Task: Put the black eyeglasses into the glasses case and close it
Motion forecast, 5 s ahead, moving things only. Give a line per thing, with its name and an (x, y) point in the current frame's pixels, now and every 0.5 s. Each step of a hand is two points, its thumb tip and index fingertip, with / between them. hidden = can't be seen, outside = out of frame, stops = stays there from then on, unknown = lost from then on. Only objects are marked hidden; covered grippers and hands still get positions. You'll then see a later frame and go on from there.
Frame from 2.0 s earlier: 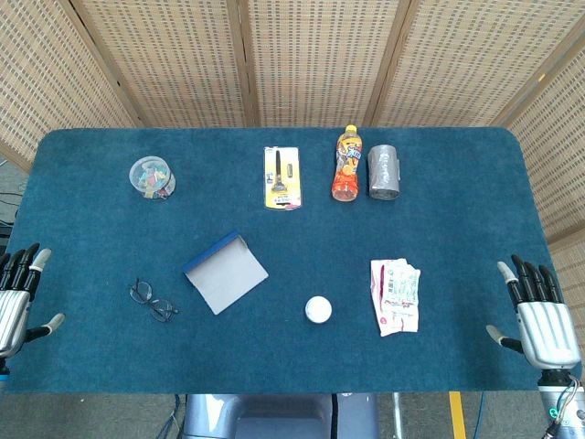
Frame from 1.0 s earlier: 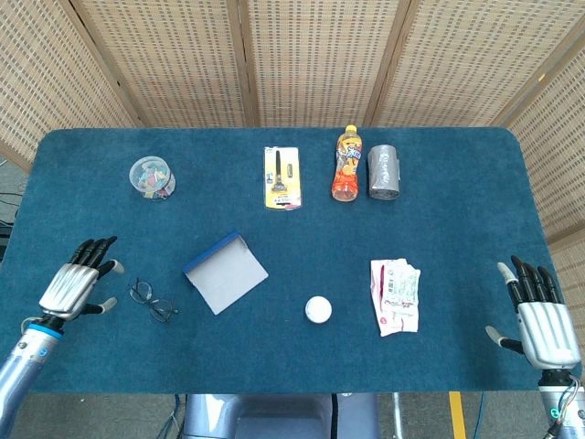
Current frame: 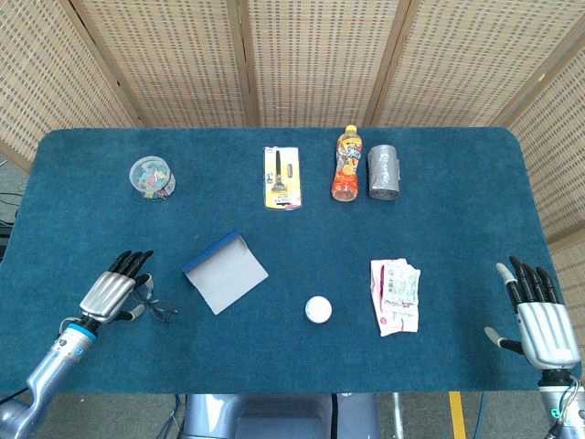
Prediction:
black eyeglasses: (153, 301) (153, 300) (151, 296) (169, 287) (219, 276) (232, 270) (243, 268) (244, 267) (239, 265) (228, 262) (224, 260)
left robot hand: (143, 306)/(150, 287) (146, 304)/(151, 292) (146, 298)/(148, 290) (163, 284)/(166, 275) (212, 275)/(217, 266) (227, 269)/(231, 260) (239, 270)/(240, 260) (241, 270)/(241, 260) (237, 269)/(234, 260) (225, 265)/(222, 256) (222, 262)/(213, 224)

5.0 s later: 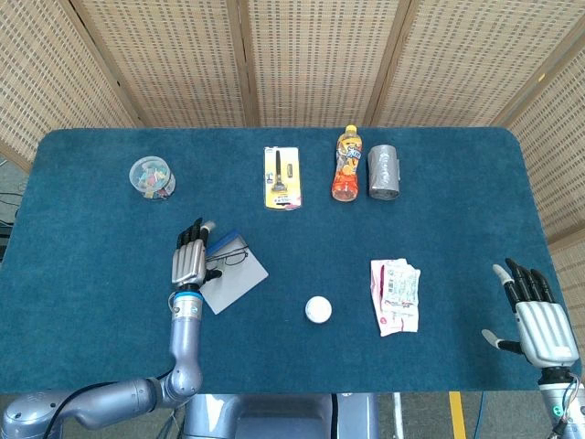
black eyeglasses: (224, 260) (222, 262) (221, 262) (221, 262) (219, 263) (207, 262) (198, 259) stops
blue folding glasses case: (225, 273) (225, 273) (225, 273) (225, 273) (222, 273) (208, 272) (197, 269) stops
left robot hand: (222, 262)/(213, 224) (221, 266)/(207, 220) (226, 284)/(216, 228) (213, 282)/(203, 227) (200, 277)/(186, 225) (180, 265)/(162, 213) (169, 249)/(153, 196) (184, 275)/(186, 220) (204, 271)/(213, 219) (207, 261)/(217, 209) (204, 267)/(209, 214)

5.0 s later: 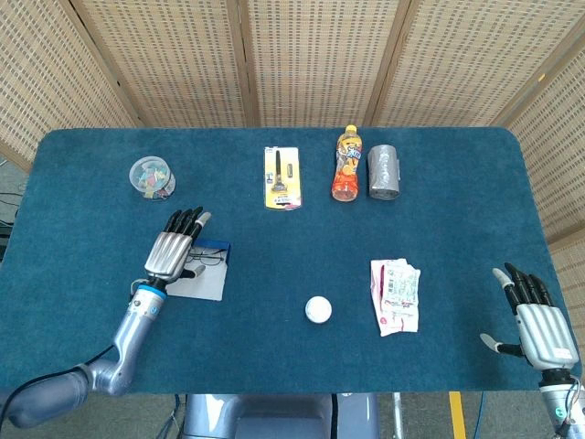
black eyeglasses: (197, 256) (197, 256) (197, 256) (197, 256) (197, 255) (201, 249) (206, 240) (208, 237) (201, 247) (187, 271) (177, 284)
blue folding glasses case: (195, 268) (195, 268) (195, 268) (195, 268) (195, 267) (197, 259) (202, 248) (205, 242) (199, 250) (186, 271) (176, 283)
left robot hand: (204, 267)/(209, 214) (177, 293)/(179, 273) (182, 302)/(185, 284) (182, 302)/(185, 284) (184, 298)/(185, 282) (181, 288)/(185, 275) (183, 273)/(188, 264) (187, 264)/(191, 255) (181, 268)/(185, 261) (164, 285)/(169, 278) (153, 294)/(156, 288)

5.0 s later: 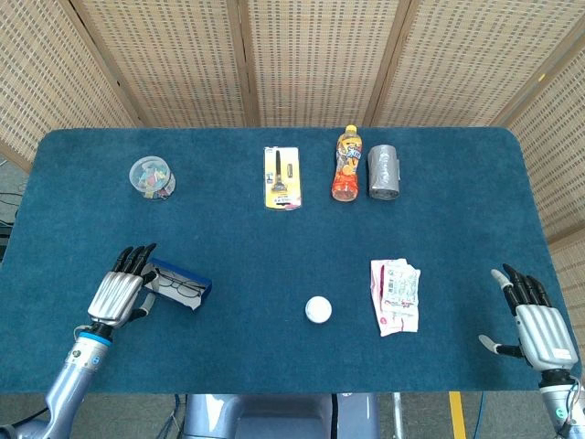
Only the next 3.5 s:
left robot hand: (153, 294)/(156, 288) (151, 297)/(154, 290) (159, 291)/(164, 282) (164, 287)/(167, 242) (159, 306)/(172, 248) (165, 309)/(183, 255) (166, 303)/(179, 262) (165, 302)/(180, 252)

